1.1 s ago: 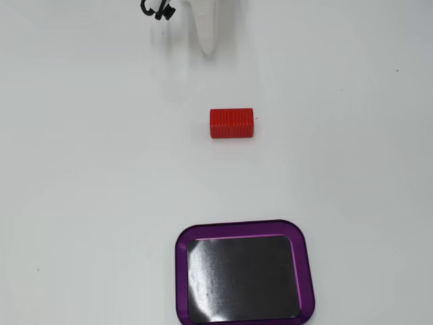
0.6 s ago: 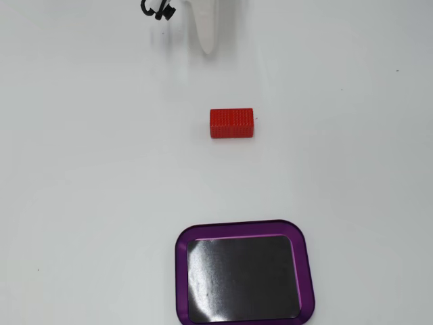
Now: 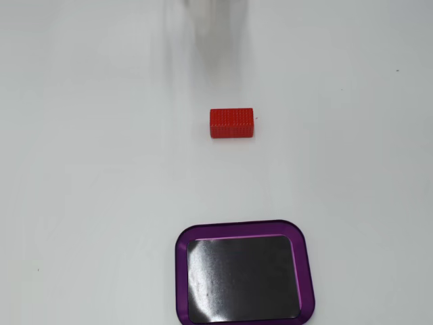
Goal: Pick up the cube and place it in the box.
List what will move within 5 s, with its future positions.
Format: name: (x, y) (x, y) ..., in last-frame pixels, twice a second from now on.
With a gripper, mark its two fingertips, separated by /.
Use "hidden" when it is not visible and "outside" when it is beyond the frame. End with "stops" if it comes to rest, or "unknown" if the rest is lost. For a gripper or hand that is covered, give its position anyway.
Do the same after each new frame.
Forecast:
red studded block: (231, 123) (231, 123) (231, 123) (229, 120) (224, 114) (230, 128) (238, 212) (239, 245) (237, 274) (237, 288) (237, 288)
white robot gripper: (202, 32)/(204, 35) (229, 103)/(228, 88) (242, 146)/(238, 109) (237, 144)/(234, 109) (225, 132)/(223, 108) (230, 144)/(229, 128) (239, 232)/(238, 211) (242, 268)/(239, 241) (241, 258)/(239, 230) (235, 206)/(234, 183) (227, 134)/(227, 122)

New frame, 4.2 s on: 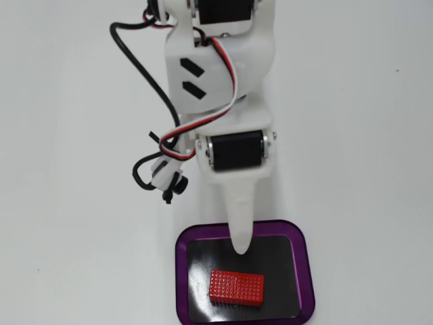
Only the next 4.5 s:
white robot gripper: (241, 253)/(239, 224) (233, 182)/(232, 163) (225, 111)/(224, 102) (216, 39)/(217, 41) (216, 47)/(217, 47) (216, 55)/(216, 54) stops

